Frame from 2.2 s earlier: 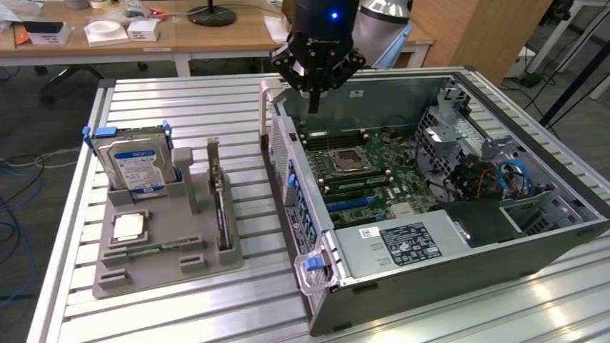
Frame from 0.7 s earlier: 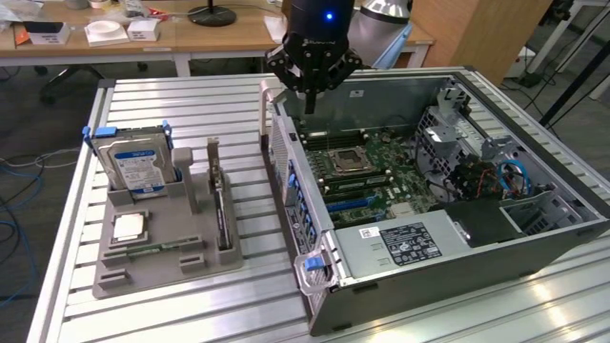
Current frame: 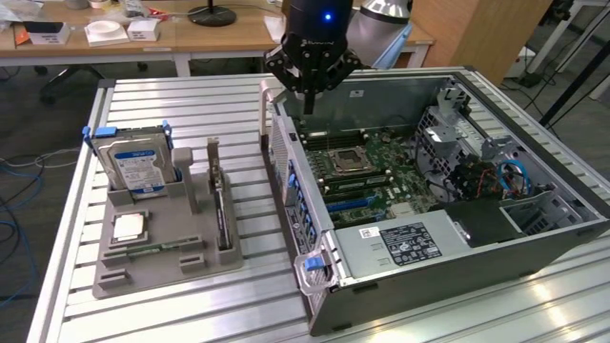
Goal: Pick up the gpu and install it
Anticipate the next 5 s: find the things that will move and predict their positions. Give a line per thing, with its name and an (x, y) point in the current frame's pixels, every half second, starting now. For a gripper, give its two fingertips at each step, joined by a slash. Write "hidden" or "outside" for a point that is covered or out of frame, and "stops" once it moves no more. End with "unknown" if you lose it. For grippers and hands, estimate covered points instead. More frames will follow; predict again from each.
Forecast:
black robot gripper: (306, 113)/(311, 113) (305, 113)/(309, 113) (304, 114)/(308, 114) (303, 114)/(308, 114) (302, 115)/(307, 115) (301, 115)/(305, 115) (299, 115)/(304, 115) (298, 116)/(302, 116) stops

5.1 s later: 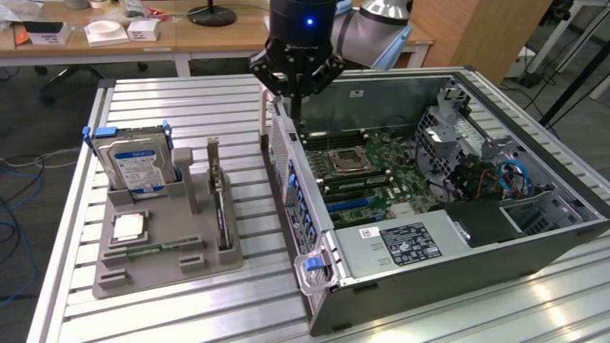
black robot gripper: (293, 117)/(297, 117) (291, 117)/(296, 117) (289, 117)/(294, 117) (287, 118)/(292, 118) (285, 119)/(290, 119) (284, 119)/(289, 119) (282, 119)/(287, 119) (281, 120)/(285, 120) stops

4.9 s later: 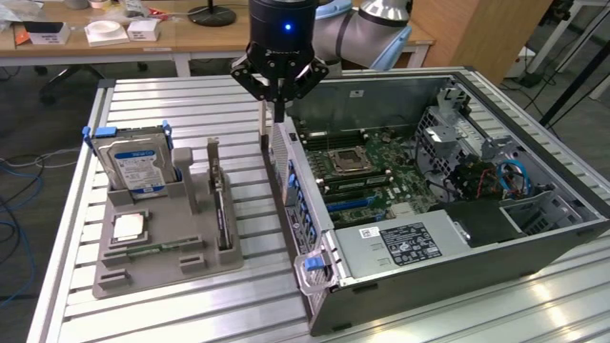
black robot gripper: (276, 121)/(281, 121) (275, 121)/(280, 121) (273, 122)/(278, 122) (272, 122)/(276, 122) (271, 123)/(276, 123) (270, 123)/(275, 123) (268, 123)/(273, 123) (267, 124)/(272, 124) (266, 124)/(270, 124) stops

